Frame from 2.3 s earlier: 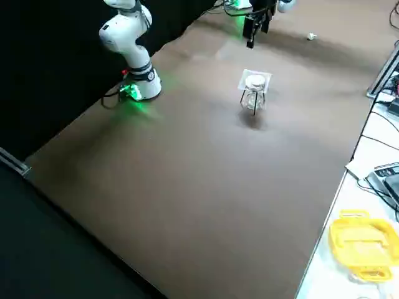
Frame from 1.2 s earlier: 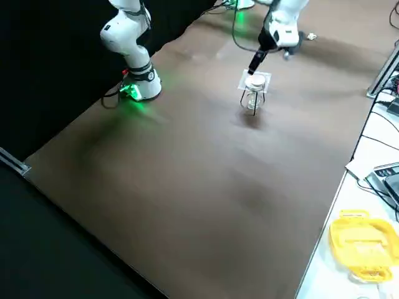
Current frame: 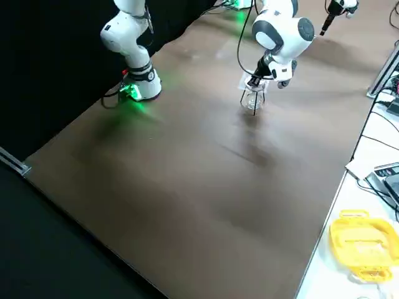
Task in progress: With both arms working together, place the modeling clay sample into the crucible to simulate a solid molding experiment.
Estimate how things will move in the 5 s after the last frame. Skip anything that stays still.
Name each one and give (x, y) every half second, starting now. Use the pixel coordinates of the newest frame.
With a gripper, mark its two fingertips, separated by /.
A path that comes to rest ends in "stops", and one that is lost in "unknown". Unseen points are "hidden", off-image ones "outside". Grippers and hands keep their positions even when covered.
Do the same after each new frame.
white crucible: (256, 80) (256, 80) (256, 80) (256, 80) (256, 80) (256, 79) (258, 71) hidden hidden hidden hidden
white modeling clay lump: (312, 37) hidden hidden hidden hidden (318, 20) (317, 18) hidden hidden hidden hidden
robot's left gripper: (322, 35)/(326, 27) (313, 41)/(317, 34) (308, 39)/(310, 34) (308, 38)/(310, 36) (317, 34)/(318, 31) (314, 27)/(315, 25) (313, 21)/(313, 19) (311, 15)/(311, 15) (305, 14)/(305, 13) (305, 14)/(305, 14) (302, 18)/(302, 18)
robot's right gripper: (250, 84)/(253, 77) (250, 85)/(253, 79) (251, 86)/(253, 81) (251, 85)/(253, 82) (251, 85)/(253, 82) (252, 83)/(253, 82) (251, 77)/(252, 76) (263, 55)/(263, 55) (274, 41)/(275, 40) (282, 35)/(282, 35) (283, 29)/(284, 28)

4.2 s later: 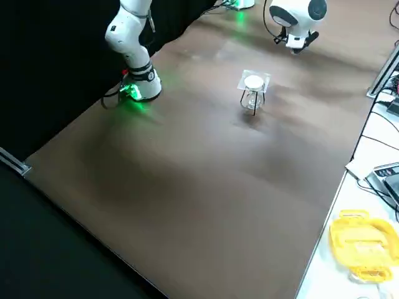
white crucible: hidden hidden hidden hidden hidden hidden hidden hidden (263, 61) (261, 66) (259, 71)
robot's left gripper: (304, 14)/(304, 14) (304, 16)/(304, 16) (301, 19)/(301, 19) (296, 23)/(296, 23) (297, 23)/(296, 23) (303, 19)/(300, 18) (322, 5)/(322, 2) outside outside outside outside
robot's right gripper: (279, 38)/(280, 37) (282, 32)/(283, 32) (284, 28)/(285, 28) (287, 28)/(287, 28) (288, 30)/(288, 29) (290, 28)/(290, 28) (284, 35)/(285, 34) (278, 43)/(279, 43) (261, 65)/(261, 64) (253, 74)/(253, 74) (255, 78)/(255, 77)

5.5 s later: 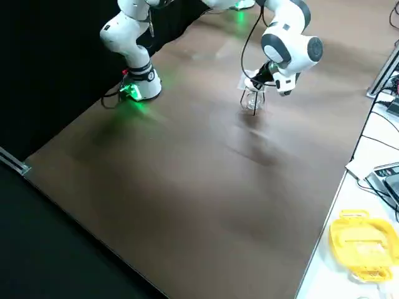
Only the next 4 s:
robot's right gripper: (253, 81)/(253, 80) (253, 82)/(253, 81) (252, 83)/(254, 80) (252, 84)/(254, 81) (252, 81)/(253, 78) (258, 62)/(259, 59) (250, 46)/(251, 44) (244, 35)/(246, 32) (237, 36)/(243, 28)

